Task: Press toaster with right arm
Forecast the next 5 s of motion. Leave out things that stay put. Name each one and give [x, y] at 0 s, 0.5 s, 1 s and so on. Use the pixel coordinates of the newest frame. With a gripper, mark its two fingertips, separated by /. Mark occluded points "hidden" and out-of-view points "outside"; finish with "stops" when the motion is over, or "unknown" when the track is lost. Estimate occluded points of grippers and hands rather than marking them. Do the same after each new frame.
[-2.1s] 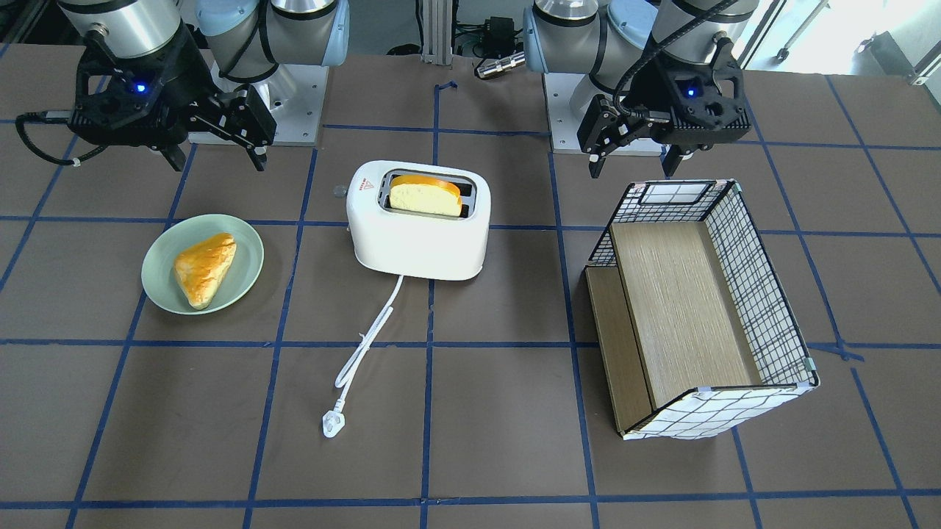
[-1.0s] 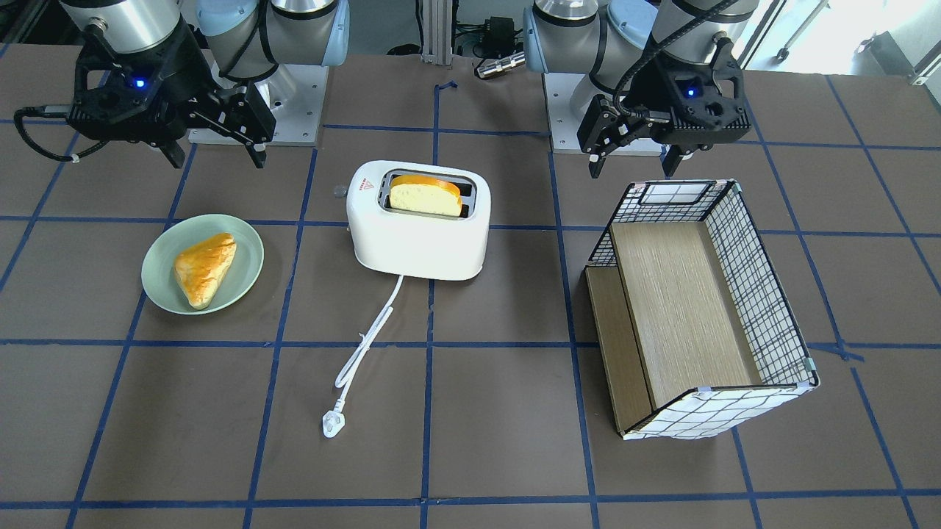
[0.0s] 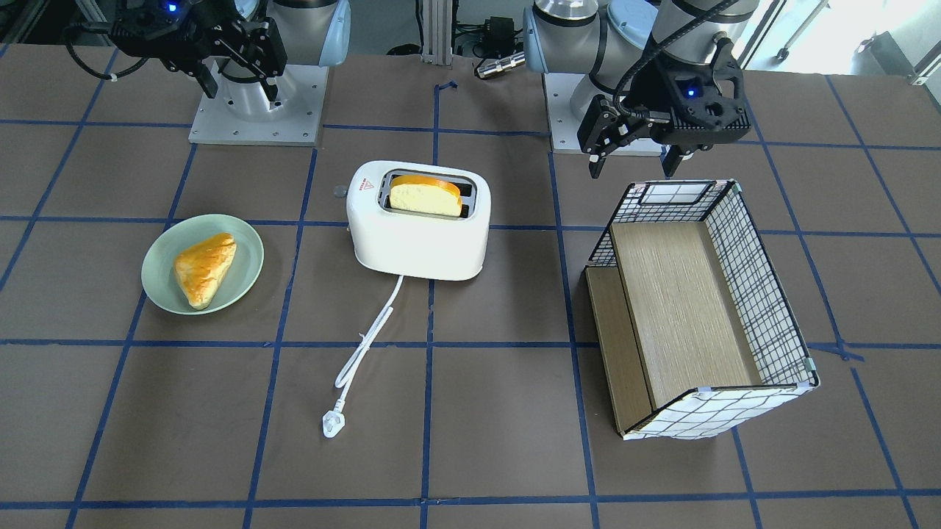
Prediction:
robot's right gripper: [272, 97]/[215, 94] [275, 117]/[246, 116] [287, 149]/[286, 149] [311, 169]/[311, 169] [328, 180]/[328, 180] [337, 185]/[336, 185] [334, 191]/[334, 191] [340, 190]/[340, 190] [341, 192]/[341, 192] [344, 195]/[344, 195] [345, 199]/[345, 199]

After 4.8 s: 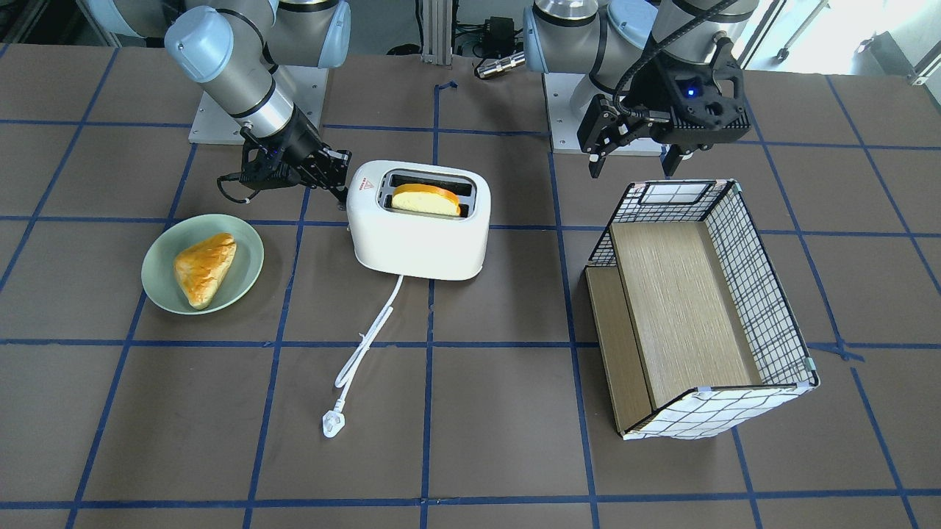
robot's right gripper: [345, 197]/[345, 197] [346, 203]/[345, 203] [345, 214]/[344, 214] [329, 221]/[329, 221] [316, 214]/[316, 214] [294, 189]/[294, 189] [249, 164]/[246, 164] [238, 155]/[187, 155] [228, 183]/[146, 186] [210, 193]/[121, 198] [212, 190]/[126, 195]

